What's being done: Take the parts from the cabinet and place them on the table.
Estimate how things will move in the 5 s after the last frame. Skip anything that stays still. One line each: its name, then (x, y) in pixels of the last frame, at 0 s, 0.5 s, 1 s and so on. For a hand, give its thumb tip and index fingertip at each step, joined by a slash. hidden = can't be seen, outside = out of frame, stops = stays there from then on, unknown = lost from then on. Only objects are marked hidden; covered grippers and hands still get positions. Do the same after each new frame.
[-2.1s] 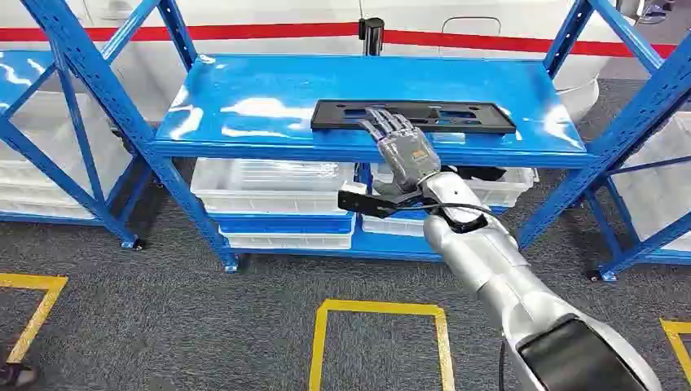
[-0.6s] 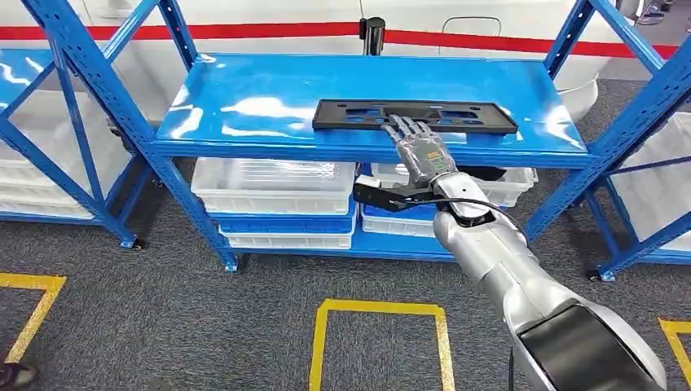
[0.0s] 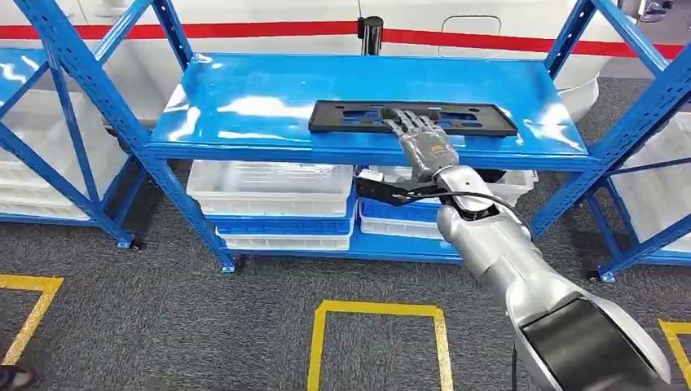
black plastic license plate holder: (413, 118) (417, 125) (436, 133) (429, 141) (434, 147) (411, 152) (412, 158) (406, 161) (399, 162) (398, 161) (418, 160)
right five-fingered robot hand: (383, 121)/(393, 110) (378, 121)/(387, 110) (388, 121)/(396, 111) (395, 125)/(402, 116) (419, 135)/(428, 125) (427, 140)/(434, 128) (436, 148)/(444, 132) (434, 154)/(437, 137) (431, 142)/(433, 125) (427, 126)/(437, 117) (427, 125)/(436, 117)

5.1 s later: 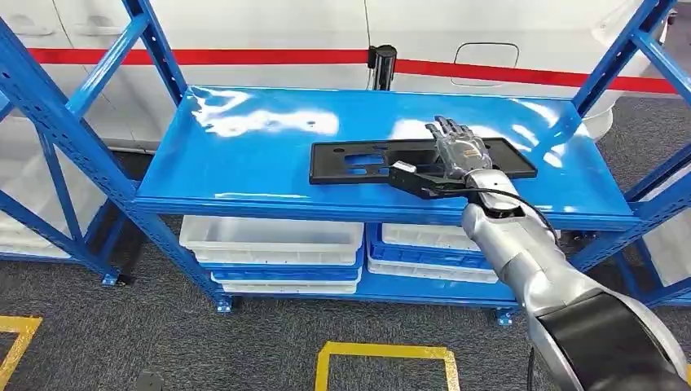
right five-fingered robot hand: (426, 125)/(436, 117) (429, 125)/(438, 117) (434, 127)/(444, 120) (430, 129)/(438, 120) (431, 129)/(439, 121) (431, 129)/(440, 121) (432, 129)/(440, 120) (432, 129)/(441, 120) (435, 137)/(443, 125) (438, 145)/(445, 129) (441, 152)/(447, 134)

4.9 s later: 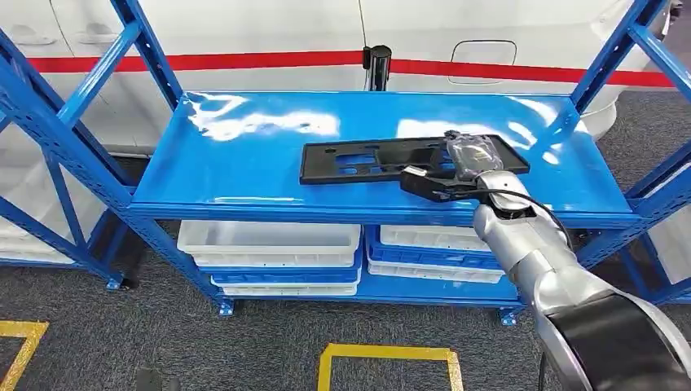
black plastic license plate holder: (413, 159) (417, 154) (420, 154) (423, 153) (423, 151) (422, 152) (421, 146) (425, 135) (437, 120) (449, 115) (457, 117)
right five-fingered robot hand: (441, 151)/(447, 133) (441, 158)/(446, 140) (443, 158)/(449, 140) (446, 158)/(452, 140) (446, 158)/(452, 139) (444, 158)/(450, 141) (444, 153)/(450, 136) (452, 144)/(459, 126) (466, 133)/(474, 114) (477, 129)/(486, 111) (485, 132)/(494, 114)

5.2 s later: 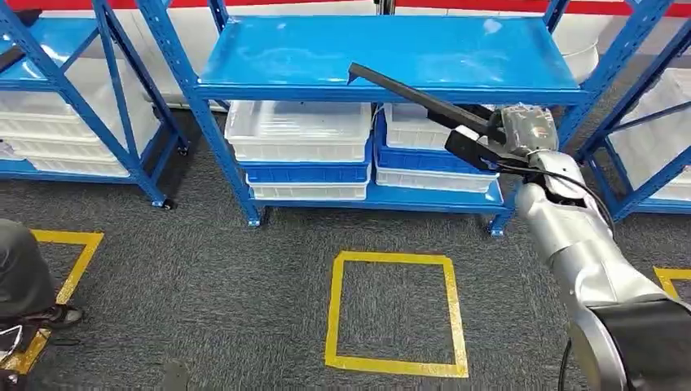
black plastic license plate holder: (460, 118) (463, 116) (465, 121) (469, 123) (474, 122) (477, 122) (480, 120) (478, 118) (480, 116) (485, 116) (490, 117)
right five-fingered robot hand: (488, 133)/(497, 116) (491, 130)/(500, 112) (493, 134)/(502, 117) (498, 137)/(506, 120) (502, 137)/(511, 119) (505, 135)/(514, 118) (510, 132)/(519, 115) (507, 131)/(515, 114) (508, 129)/(517, 112) (513, 131)/(522, 114) (518, 134)/(528, 116)

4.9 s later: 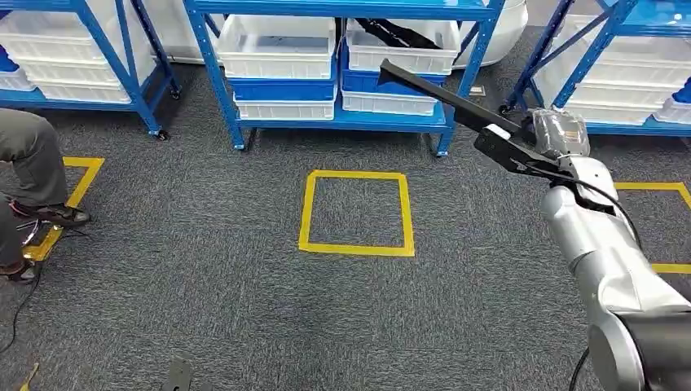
black plastic license plate holder: (490, 118) (489, 116) (489, 116) (489, 116) (496, 113) (505, 117) (512, 121) (528, 121) (537, 115) (542, 108) (546, 104)
right five-fingered robot hand: (518, 134)/(528, 117) (517, 132)/(527, 115) (517, 131)/(527, 114) (517, 131)/(527, 113) (524, 129)/(533, 110) (532, 130)/(541, 112) (540, 135)/(548, 116) (557, 135)/(565, 116) (567, 129)/(576, 109) (572, 122)/(582, 103) (576, 116)/(586, 98)

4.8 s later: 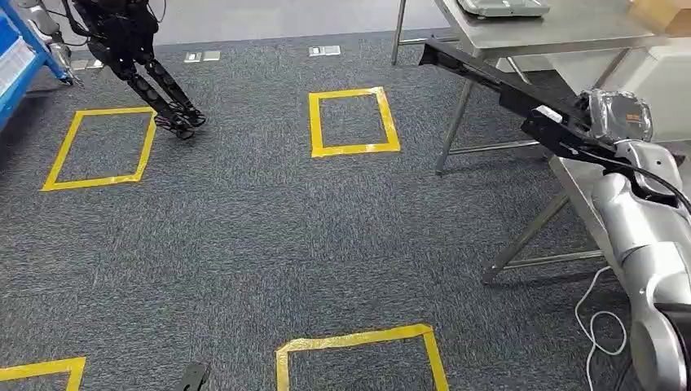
black plastic license plate holder: (541, 105) (553, 103) (550, 96) (584, 105) (613, 119) (602, 120) (574, 118) (573, 116) (568, 117) (565, 126) (560, 127)
right five-fingered robot hand: (571, 118)/(581, 99) (584, 114)/(594, 95) (583, 105)/(593, 85) (620, 114)/(631, 94) (652, 126)/(663, 107) (640, 128)/(650, 108) (610, 124)/(619, 103) (606, 121)/(616, 101) (599, 122)/(609, 101) (595, 129)/(605, 109) (590, 129)/(600, 110)

